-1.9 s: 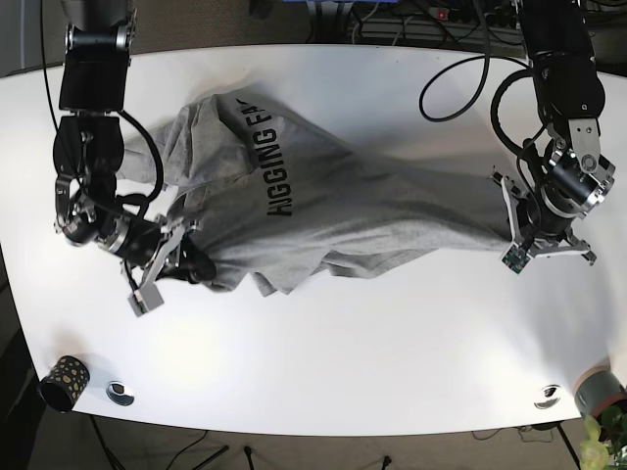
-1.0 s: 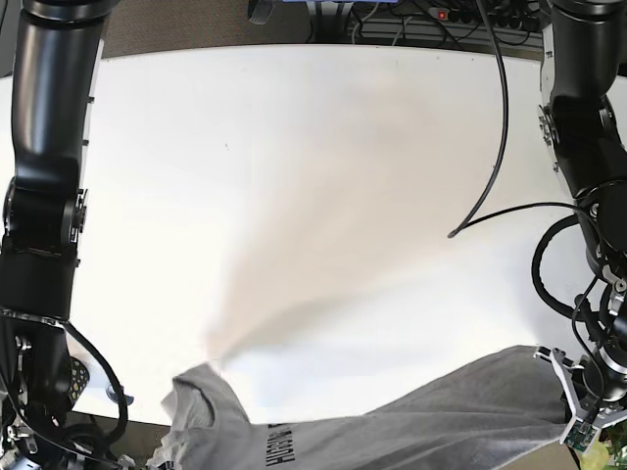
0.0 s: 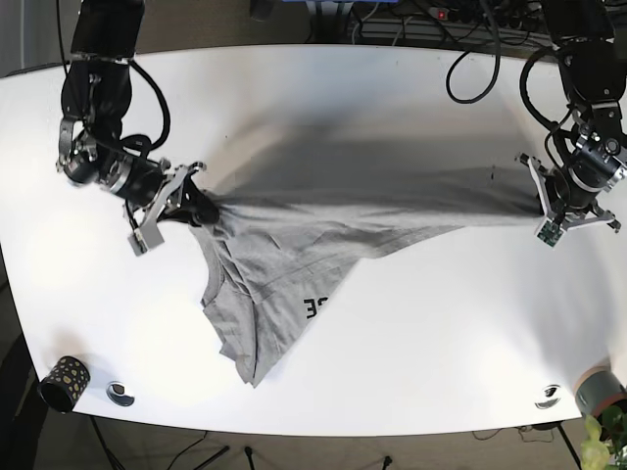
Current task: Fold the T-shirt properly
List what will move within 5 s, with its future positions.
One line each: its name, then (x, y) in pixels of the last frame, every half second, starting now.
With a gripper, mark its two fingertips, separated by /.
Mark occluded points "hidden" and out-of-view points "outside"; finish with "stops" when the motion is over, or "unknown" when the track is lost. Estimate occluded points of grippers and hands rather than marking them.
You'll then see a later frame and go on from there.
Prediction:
grey T-shirt: (318, 245) (333, 213) (341, 196) (341, 196) (341, 196) (341, 196) (326, 213) (308, 234) (299, 257) (332, 291) (364, 325)
robot's left gripper: (550, 227)/(550, 226) (559, 183)/(559, 182) (551, 163)/(550, 163) (549, 167)/(549, 166) (549, 169)/(549, 168) (549, 169)/(549, 168) (549, 169)/(549, 168) (535, 192)/(534, 192) (536, 301)/(535, 301) (584, 413)/(583, 413) (595, 396)/(595, 396)
robot's right gripper: (209, 221)/(206, 222) (226, 160)/(221, 162) (236, 134)/(211, 144) (212, 219)/(185, 225) (213, 188)/(186, 194) (220, 189)/(210, 190) (211, 184)/(210, 185) (193, 202)/(191, 202) (163, 306)/(161, 307) (158, 442)/(156, 443) (154, 451)/(152, 451)

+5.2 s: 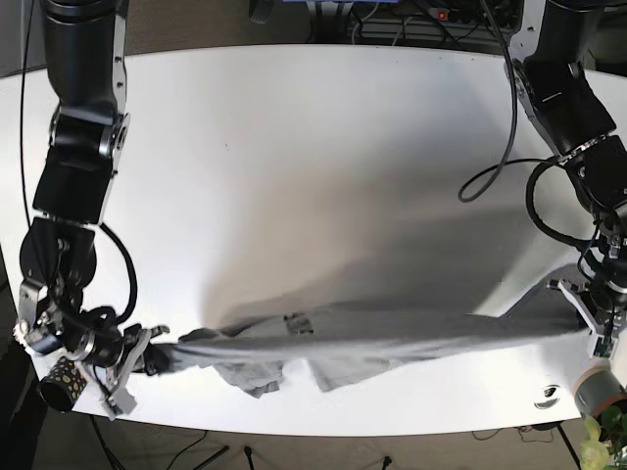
grey T-shirt: (377, 339) (345, 276) (347, 224) (349, 201) (347, 200) (351, 200) (355, 200) stops
robot's left gripper: (590, 337)/(590, 337) (568, 235)/(567, 234) (572, 156)/(571, 156) (590, 135)/(565, 126) (574, 207)/(538, 192) (518, 261)/(483, 240) (454, 309)/(424, 295) (424, 309)/(397, 296) (450, 301)/(421, 288) (464, 293)/(436, 279) (424, 286)/(397, 270)
robot's right gripper: (160, 371)/(158, 371) (169, 235)/(167, 235) (177, 164)/(175, 165) (186, 142)/(185, 142) (189, 154)/(187, 155) (187, 164)/(185, 165) (187, 164)/(185, 164) (191, 163)/(189, 164) stops

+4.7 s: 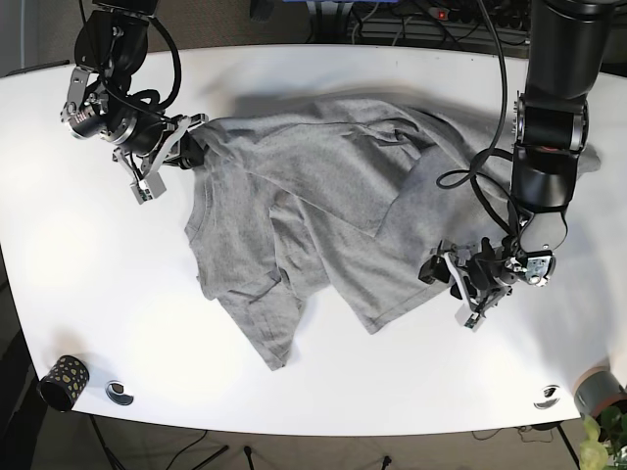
grey T-shirt: (358, 201) (358, 201) (358, 199) (373, 242) (396, 305) (397, 370) (367, 341) (368, 258) (369, 211) (370, 183) (370, 182)
robot's left gripper: (449, 287)/(422, 271) (420, 283)/(399, 272) (427, 276)/(426, 276) (494, 318)/(493, 318) (567, 387)/(566, 386) outside (619, 390)/(618, 390) (614, 271)/(613, 270) (617, 199)/(616, 199) (620, 186)/(619, 186) (619, 187)/(618, 186)
robot's right gripper: (194, 164)/(192, 164) (195, 164)/(193, 164) (192, 177)/(191, 177) (179, 242)/(177, 243) (156, 359)/(154, 359) outside (118, 362)/(116, 362) (143, 220)/(142, 220) (160, 152)/(158, 152) (162, 130)/(138, 133) (186, 207)/(155, 210)

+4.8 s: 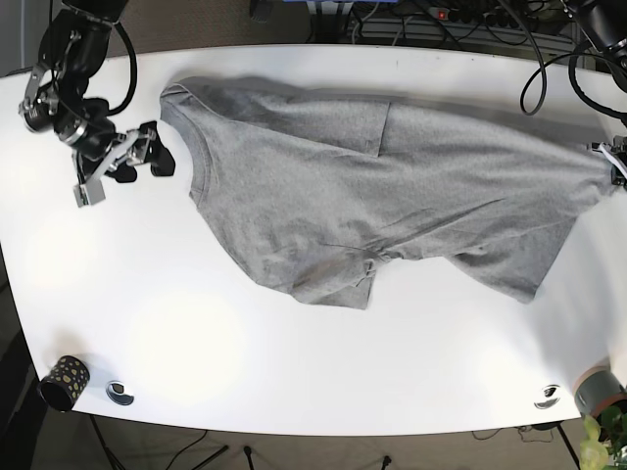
grey T-shirt: (370, 182) (370, 182) (370, 182) (370, 182) (370, 182) (366, 183) (364, 216) (370, 295) (376, 374) (377, 394) (369, 325)
robot's left gripper: (620, 187)/(619, 186) (619, 187)/(618, 187) (616, 189)/(616, 189) (617, 190)/(616, 190) (616, 191)/(616, 191) (610, 193)/(609, 193) (588, 269)/(587, 268) (595, 396)/(594, 395) outside (625, 444)/(625, 444) (585, 300)/(584, 300)
robot's right gripper: (167, 180)/(133, 184) (207, 245)/(176, 246) (222, 253)/(190, 255) (257, 251)/(226, 254) (267, 241)/(252, 244) (244, 240)/(243, 240) (208, 281)/(207, 281) (162, 404)/(160, 405) outside (128, 432)/(127, 432) (147, 292)/(146, 293)

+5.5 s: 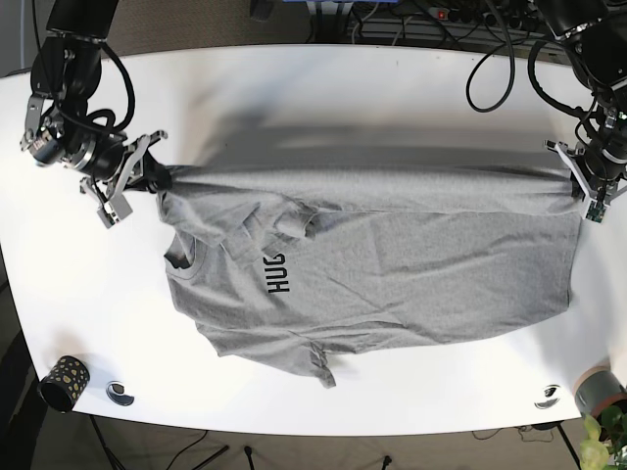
grey T-shirt: (361, 257) (366, 214) (368, 191) (369, 187) (369, 187) (369, 187) (369, 187) (369, 187) (369, 187) (369, 187) (370, 214)
robot's left gripper: (580, 198)/(579, 198) (588, 156)/(588, 156) (598, 146)/(570, 135) (598, 191)/(566, 180) (610, 227)/(578, 219) (613, 227)/(581, 218) (617, 233)/(586, 227) (617, 249)/(591, 255) (587, 248)/(562, 253) (577, 252)/(551, 255) (556, 256)/(555, 256)
robot's right gripper: (163, 184)/(162, 185) (176, 123)/(175, 124) (195, 104)/(169, 116) (175, 179)/(145, 189) (179, 250)/(151, 254) (195, 261)/(169, 261) (206, 259)/(194, 259) (201, 256)/(199, 256) stops

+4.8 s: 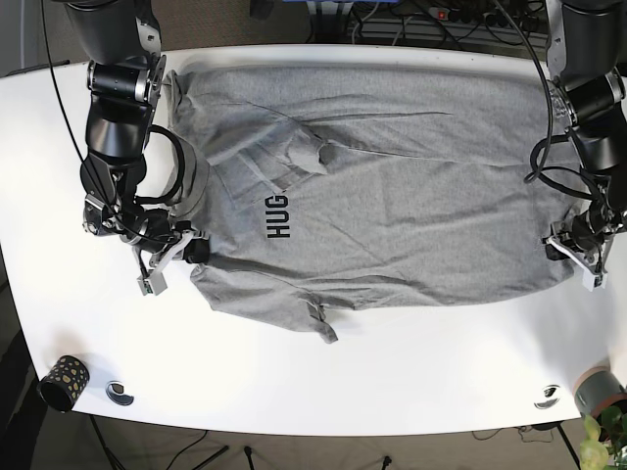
grey T-shirt: (369, 187) (370, 256) (370, 324) (367, 407) (362, 421) (352, 346) (348, 282) (349, 254) (349, 242) stops
robot's left gripper: (562, 256)/(548, 257) (557, 258)/(556, 258) (582, 326)/(581, 326) outside outside (617, 334)/(616, 334) (600, 239)/(599, 238) (596, 192)/(593, 192) (615, 177)/(582, 171) (609, 199)/(575, 186) (602, 183)/(570, 175)
robot's right gripper: (201, 256)/(200, 256) (200, 259)/(199, 259) (171, 333)/(169, 333) outside outside (123, 342)/(121, 342) (142, 227)/(141, 228) (153, 167)/(152, 168) (161, 138)/(133, 152) (175, 158)/(144, 172) (165, 159)/(135, 170)

